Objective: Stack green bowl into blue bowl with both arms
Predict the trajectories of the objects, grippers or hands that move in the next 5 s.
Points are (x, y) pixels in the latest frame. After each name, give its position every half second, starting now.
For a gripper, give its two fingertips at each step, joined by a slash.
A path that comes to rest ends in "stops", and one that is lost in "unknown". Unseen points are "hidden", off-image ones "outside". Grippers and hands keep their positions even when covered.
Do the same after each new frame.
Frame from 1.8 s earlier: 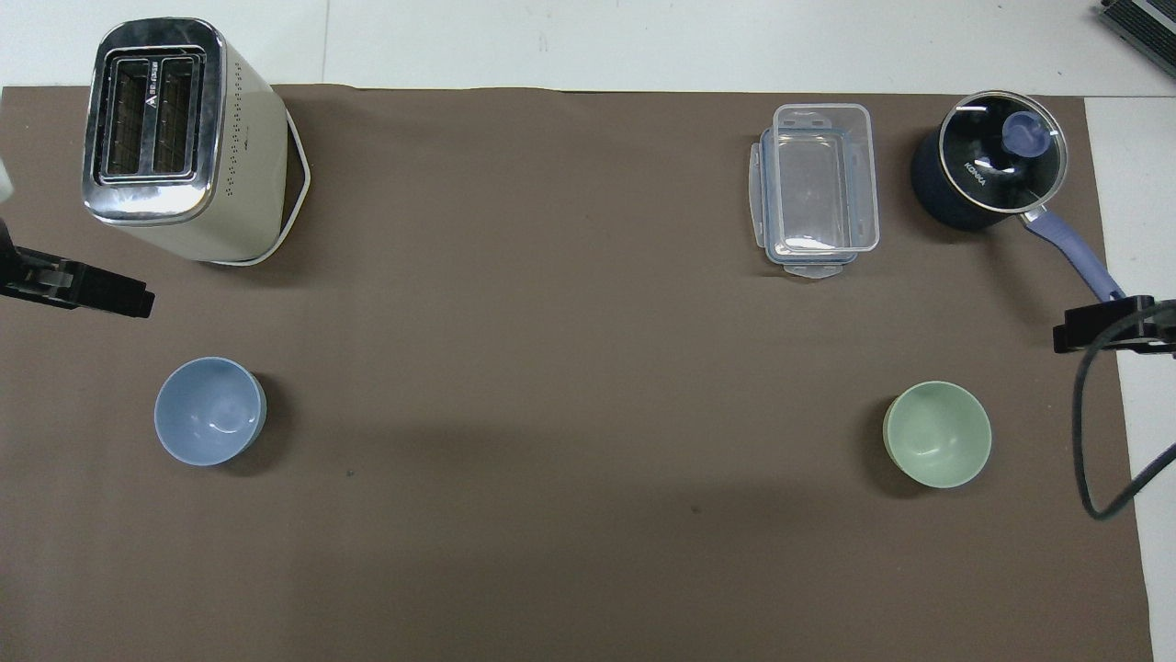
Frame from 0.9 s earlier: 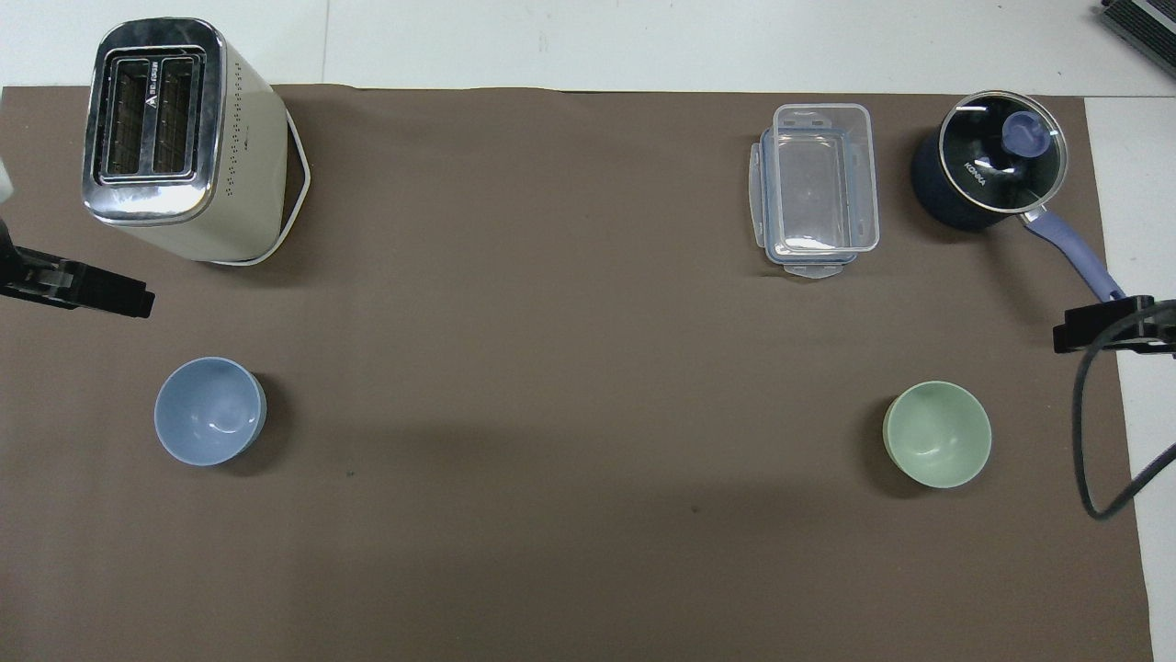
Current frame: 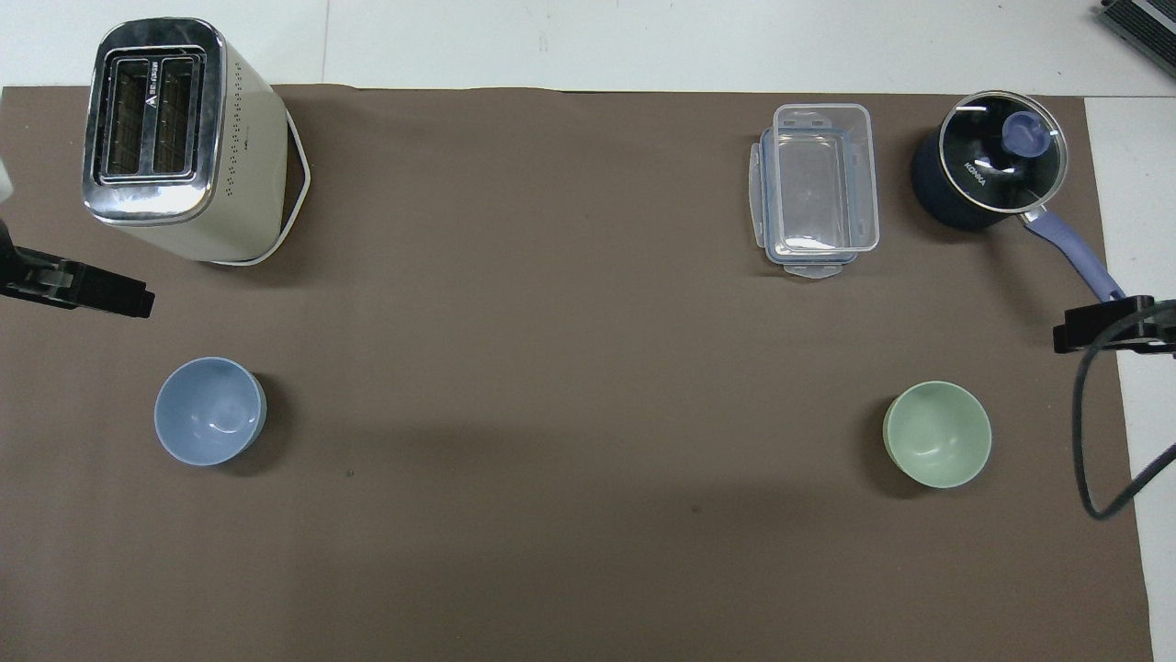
robot's left gripper: (140, 303)/(40, 284) (140, 302)/(40, 284) (140, 302)/(40, 284) (141, 302)/(41, 284) (142, 302)/(42, 284) (134, 309)/(35, 293) (100, 333)/(6, 321) (103, 356)/(20, 344) (157, 369)/(87, 360) (181, 377)/(122, 369) (204, 395)/(151, 388)

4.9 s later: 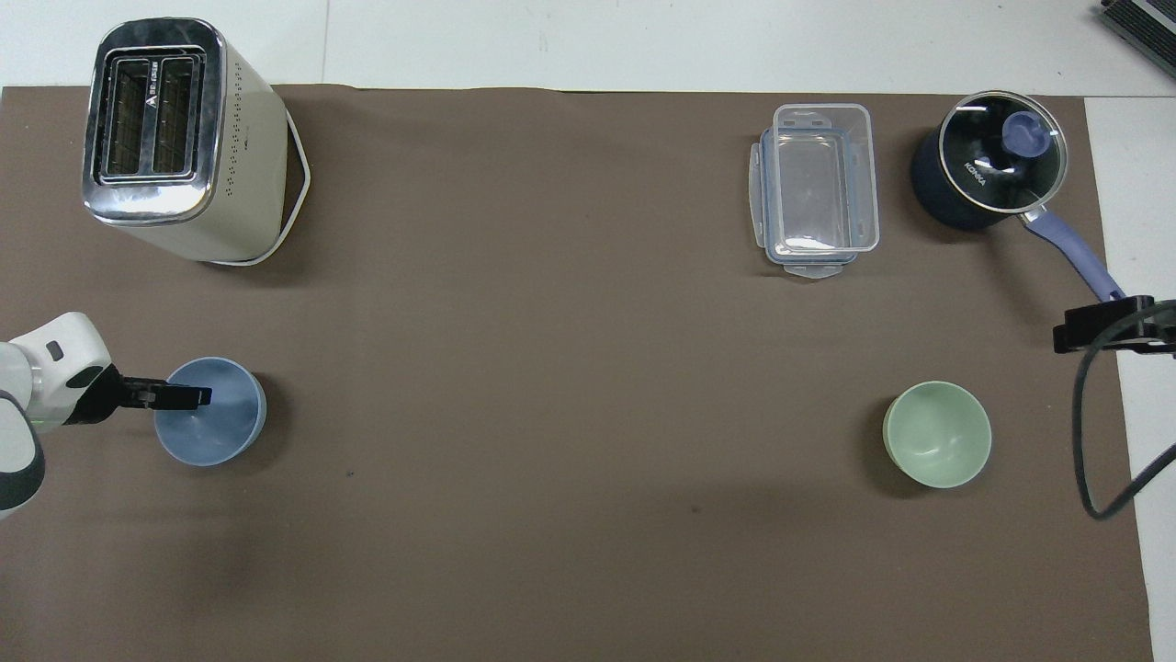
blue bowl: (209, 412) (222, 414) (235, 410) (339, 403) (445, 406) (538, 423) (581, 429) stops
robot's left gripper: (202, 392)/(147, 385) (196, 401)/(185, 399) (196, 398)/(193, 398) (268, 389)/(265, 389) (404, 399)/(401, 399) (521, 418)/(517, 418) (546, 424)/(534, 424) (549, 395)/(486, 397) (451, 347)/(379, 344) (262, 324)/(180, 310) (183, 321)/(90, 297)
robot's right gripper: outside/(1069, 340) outside/(1069, 340) outside/(1069, 340) outside/(1069, 340) outside/(1069, 340) outside/(1069, 340) outside/(1069, 340) (1129, 359)/(1035, 355) (1024, 383)/(951, 383) (1023, 412)/(957, 417) (1003, 423)/(959, 427)

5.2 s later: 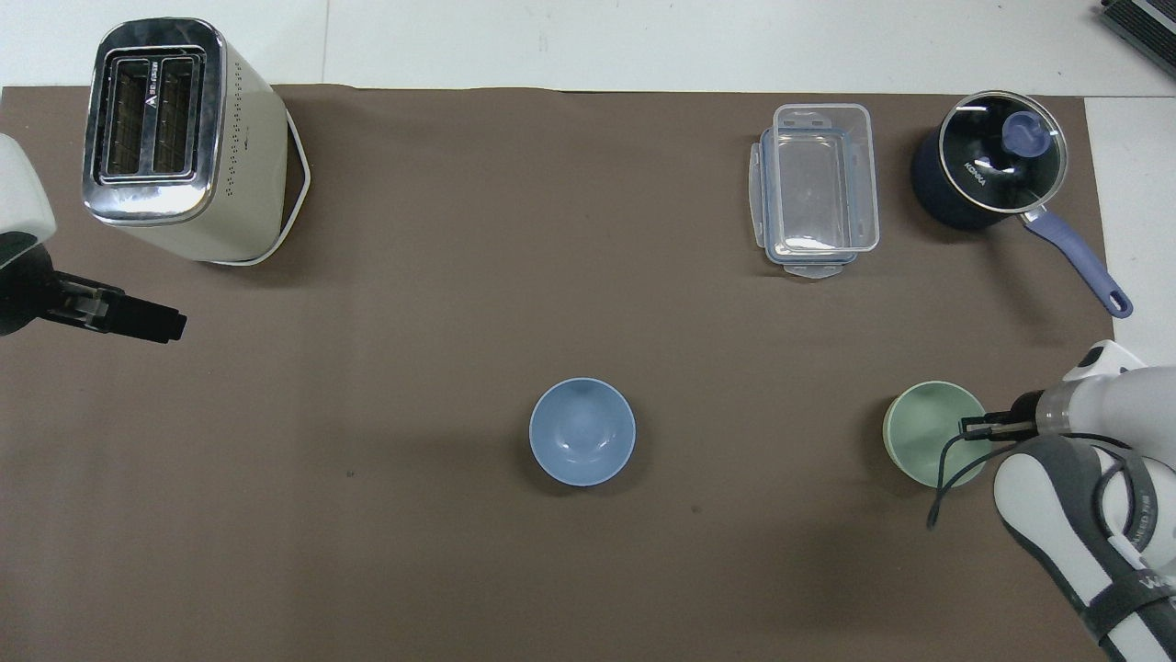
green bowl: (937, 434) (934, 427) (930, 380) (843, 367) (661, 368) (593, 388) (590, 397) (585, 412) (584, 432) stops
robot's right gripper: (994, 425)/(968, 427) (998, 414)/(995, 414) (991, 375)/(987, 376) (872, 349)/(868, 349) (704, 367)/(700, 367) (654, 391)/(650, 391) (646, 415)/(642, 416) (644, 426)/(640, 426) (650, 427)/(634, 427) (696, 383)/(625, 379) (856, 329)/(773, 319)

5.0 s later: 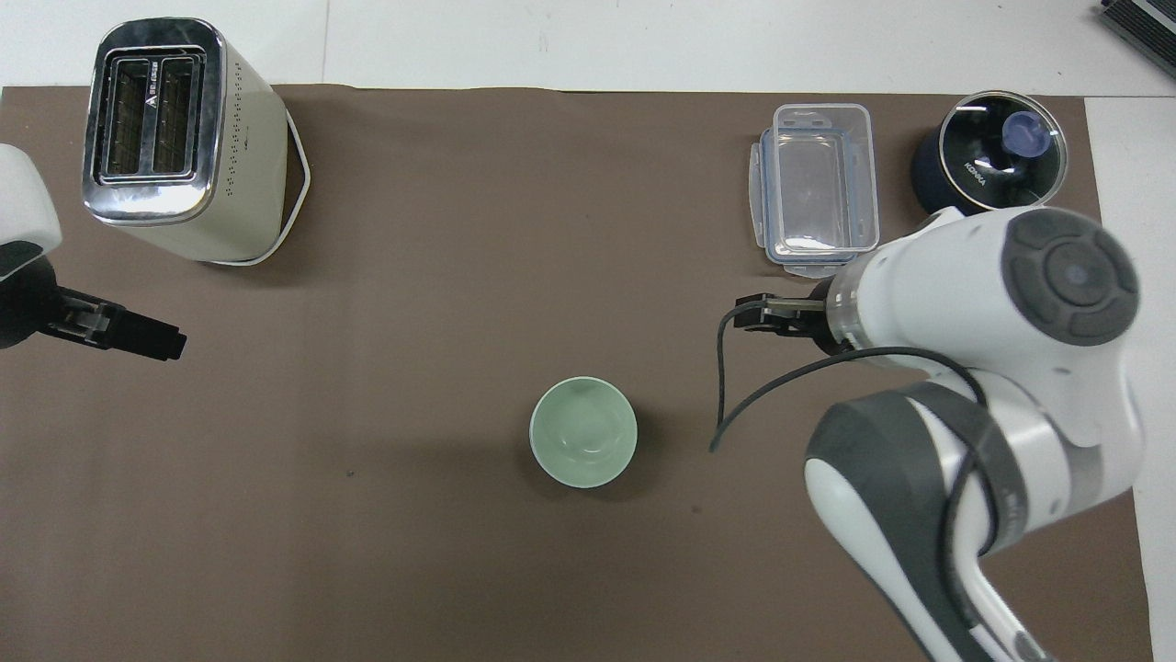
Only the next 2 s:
robot's right gripper: (861, 328)/(778, 318) (983, 342)/(895, 328) (1099, 356)/(1006, 342) outside/(1078, 326) outside/(1091, 324)

